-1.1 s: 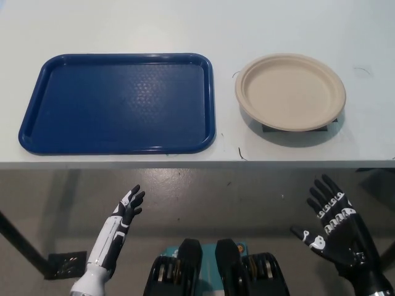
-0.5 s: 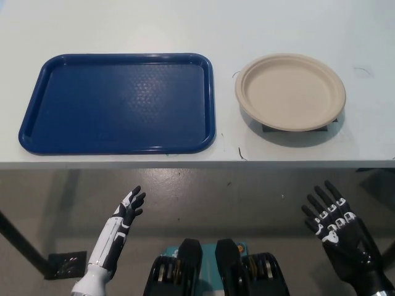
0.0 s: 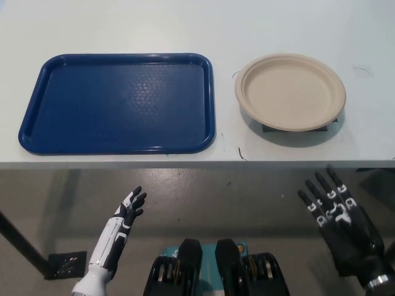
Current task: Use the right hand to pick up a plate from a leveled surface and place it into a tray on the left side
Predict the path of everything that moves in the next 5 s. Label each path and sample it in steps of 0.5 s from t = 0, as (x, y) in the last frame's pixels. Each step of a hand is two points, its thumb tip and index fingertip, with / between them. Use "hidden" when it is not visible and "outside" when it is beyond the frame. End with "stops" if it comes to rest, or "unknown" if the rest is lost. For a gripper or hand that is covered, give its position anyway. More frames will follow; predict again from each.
right robot hand: (322, 198)/(329, 166) (330, 164)/(325, 140) (329, 155)/(318, 136) (319, 156)/(310, 140) (312, 147)/(305, 136) (309, 145)/(303, 136) (305, 135)/(301, 132) (301, 129)/(292, 132) (296, 121)/(290, 129) (294, 118)/(288, 126) (287, 111)/(283, 122)

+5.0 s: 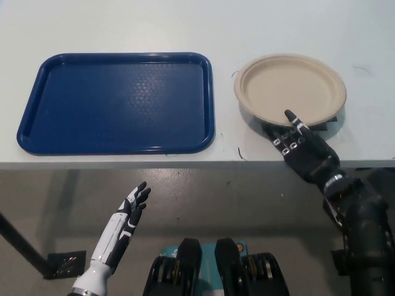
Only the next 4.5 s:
beige paper plate: (290, 90) (293, 89) (301, 82) (269, 69) (207, 57) (137, 71) (107, 82) (107, 75) stops
right robot hand: (287, 111)/(283, 122) (296, 111)/(294, 120) (309, 108)/(304, 115) (277, 96)/(276, 103) (215, 82)/(220, 86) (148, 85)/(160, 85) (120, 81)/(139, 75) (126, 60)/(153, 47) (202, 107)/(226, 82) (264, 185)/(292, 146)

